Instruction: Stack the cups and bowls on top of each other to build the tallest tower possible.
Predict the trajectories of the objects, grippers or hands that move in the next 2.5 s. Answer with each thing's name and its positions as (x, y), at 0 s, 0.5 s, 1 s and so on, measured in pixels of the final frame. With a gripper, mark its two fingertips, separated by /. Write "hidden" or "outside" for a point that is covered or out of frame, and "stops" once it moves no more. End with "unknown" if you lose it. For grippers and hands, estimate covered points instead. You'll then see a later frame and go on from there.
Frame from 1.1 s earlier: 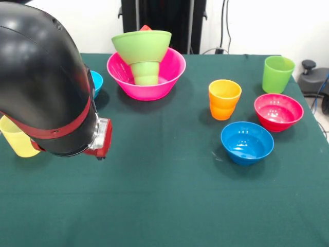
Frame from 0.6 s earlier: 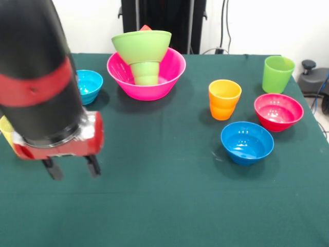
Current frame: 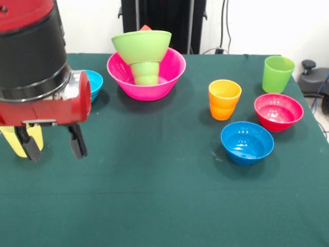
robot gripper: (36, 160)/(82, 157) (44, 153)/(91, 149) (55, 153)/(102, 149) (58, 151)/(105, 147) (52, 142)/(100, 138) (48, 133)/(96, 130)

